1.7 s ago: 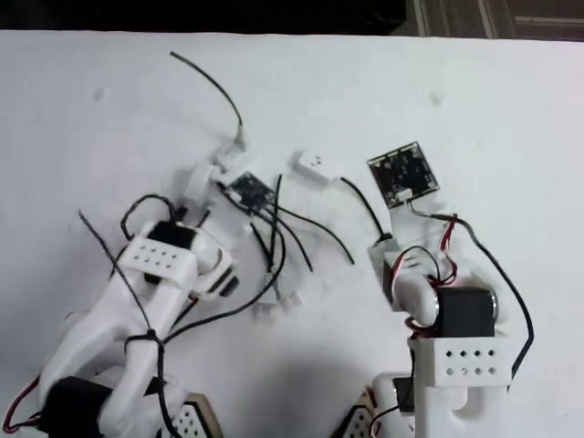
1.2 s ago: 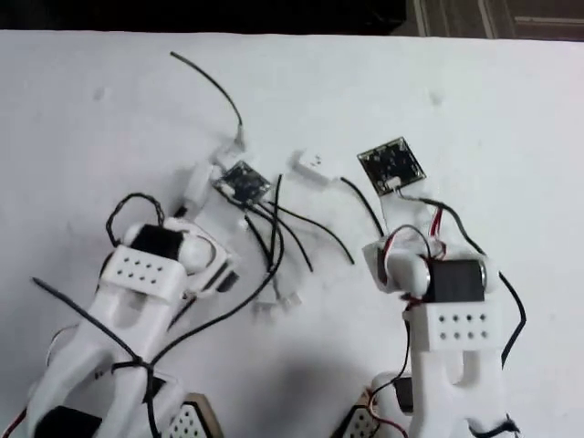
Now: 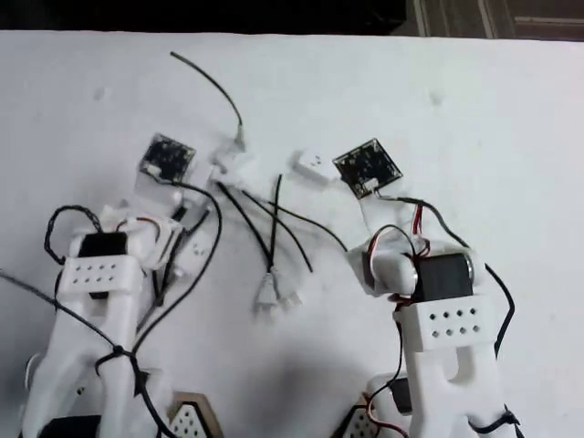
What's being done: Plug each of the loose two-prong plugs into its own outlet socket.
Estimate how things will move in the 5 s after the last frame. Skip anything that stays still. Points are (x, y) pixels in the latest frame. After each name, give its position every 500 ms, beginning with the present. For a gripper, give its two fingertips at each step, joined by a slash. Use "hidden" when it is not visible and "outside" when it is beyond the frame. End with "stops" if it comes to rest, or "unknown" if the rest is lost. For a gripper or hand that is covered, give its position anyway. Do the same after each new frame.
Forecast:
white two-prong plug with black cord: (287, 292) (287, 292) (287, 292) (287, 292) (287, 292) hidden hidden hidden (374, 290) (379, 296) (381, 302)
white outlet socket with black cord: (192, 255) (197, 262) (216, 274) (238, 285) stops
left gripper: (177, 257)/(159, 252) (186, 271)/(167, 262) (202, 285)/(185, 275) (203, 294)/(188, 286) (163, 291)/(145, 288) (154, 295)/(132, 296) stops
right gripper: (360, 254)/(381, 245) (360, 254)/(381, 245) (360, 254)/(381, 245) (343, 261)/(365, 249) (302, 278)/(324, 261) (272, 285)/(294, 267) (274, 287)/(287, 276) (306, 273)/(318, 266) (355, 279)/(367, 274) (370, 290)/(381, 285) (372, 295)/(384, 290)

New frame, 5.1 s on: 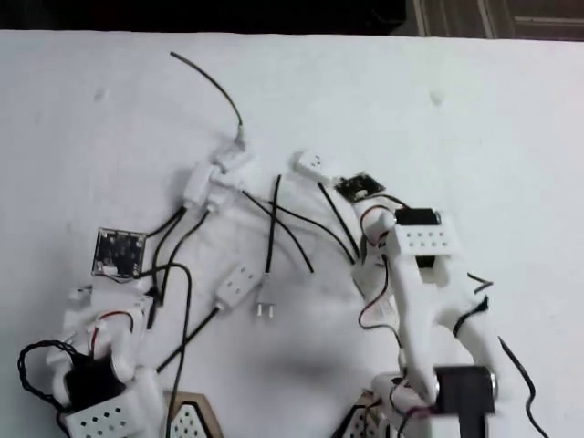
white two-prong plug with black cord: (381, 303) (379, 302) (376, 302) (370, 304) (361, 310) (357, 318) (358, 319) hidden hidden hidden hidden
right gripper: (372, 296)/(384, 291) (370, 296)/(382, 291) (367, 296)/(379, 291) (362, 298)/(374, 293) (352, 305)/(365, 299) (348, 318)/(361, 312) (348, 318)/(361, 312) (312, 294)/(323, 285) (268, 291)/(278, 281) (244, 288)/(254, 278) (244, 288)/(254, 278)

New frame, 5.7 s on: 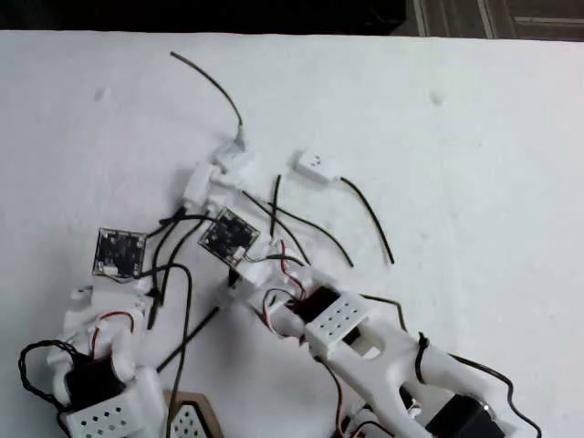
white two-prong plug with black cord: hidden hidden hidden hidden hidden (263, 296) (266, 294) (265, 295) (263, 275) (252, 231) (248, 218)
white outlet socket with black cord: (236, 287) (242, 293) (249, 302) (255, 309) (255, 309) (255, 309) (255, 309) (253, 312) hidden (235, 233) (237, 234)
left gripper: (155, 296)/(133, 296) (155, 296)/(133, 296) (155, 296)/(133, 296) (155, 296)/(133, 296) (155, 296)/(133, 296) (174, 287)/(147, 283) (204, 296)/(174, 285) (239, 320)/(210, 300) (247, 312)/(220, 290) (231, 271)/(204, 252) (192, 219)/(155, 205)
right gripper: (243, 288)/(253, 278) (247, 292)/(257, 282) (252, 297)/(262, 287) (257, 302)/(267, 292) (254, 306)/(270, 288) (275, 306)/(293, 287) (319, 282)/(343, 268) (333, 271)/(358, 260) stops

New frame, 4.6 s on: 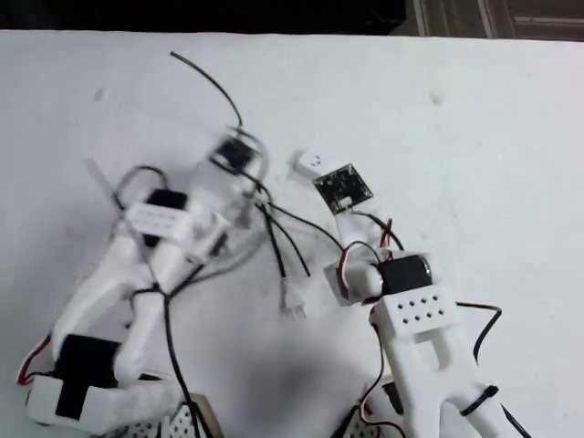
white two-prong plug with black cord: (293, 298) (293, 298) (293, 298) (293, 298) (293, 298) hidden hidden hidden (369, 266) (355, 273) (345, 279)
white outlet socket with black cord: hidden (198, 184) (198, 184) (198, 184) (198, 184) (198, 184) (195, 184) (190, 183) (185, 182) stops
white two-prong plug with black cord: hidden (225, 181) (225, 181) (225, 181) (225, 181) (225, 181) (222, 178) (217, 174) (211, 171) stops
left gripper: (221, 254)/(193, 235) (184, 210)/(146, 197) (181, 226)/(144, 217) (190, 278)/(153, 272) (193, 283)/(155, 277) stops
right gripper: (336, 272)/(361, 261) (336, 272)/(361, 261) (303, 296)/(327, 279) (281, 297)/(305, 279) (277, 299)/(301, 281) (280, 297)/(295, 285) (298, 287)/(311, 280) (327, 274)/(340, 268) (356, 260)/(369, 257) (348, 266)/(361, 262) (337, 274)/(351, 270)

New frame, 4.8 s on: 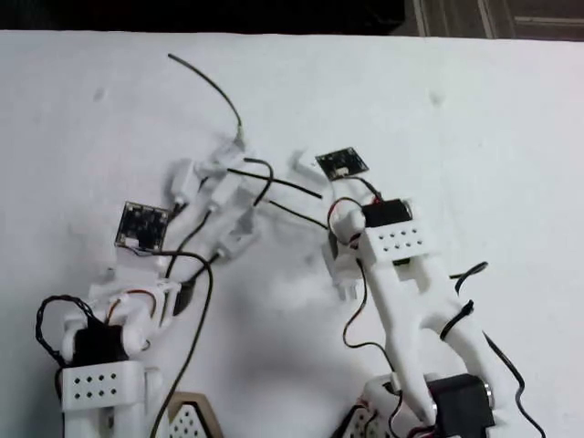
white two-prong plug with black cord: (345, 277) (344, 281) (349, 284) (351, 288) (351, 291) (350, 295) (348, 296) (348, 293) (349, 288) hidden hidden
left gripper: (193, 286)/(155, 280) (193, 286)/(155, 280) (193, 286)/(155, 280) (193, 286)/(155, 280) (193, 286)/(155, 280) (193, 286)/(155, 280) (193, 286)/(155, 280) (193, 286)/(155, 280) (191, 273)/(152, 268) (197, 254)/(155, 246) (245, 280)/(202, 256)
right gripper: (338, 272)/(351, 268) (337, 276)/(350, 272) (341, 280)/(355, 275) (343, 283)/(357, 279) (344, 287)/(358, 283) (345, 291)/(359, 287) (340, 292)/(354, 287) (337, 287)/(352, 282) (335, 283)/(348, 276) (324, 292)/(336, 283) (308, 301)/(320, 291)

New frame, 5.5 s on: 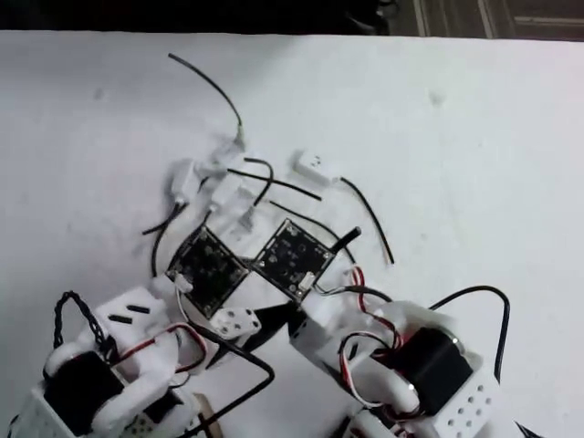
white outlet socket with black cord: (316, 168) (316, 168) (316, 168) (316, 168) (316, 168) (316, 168) hidden (356, 146) stops
left gripper: (294, 307)/(248, 265) (260, 245)/(209, 222) (269, 195)/(228, 175) (295, 171)/(260, 150) (316, 161)/(287, 138) (316, 188)/(301, 161) (310, 181)/(307, 155) (314, 185)/(303, 159) (319, 173)/(299, 151) (319, 157)/(296, 136) (318, 144)/(294, 122)
right gripper: (293, 310)/(304, 298) (334, 283)/(347, 274) (366, 274)/(380, 267) (385, 275)/(400, 270) (398, 276)/(413, 272) stops

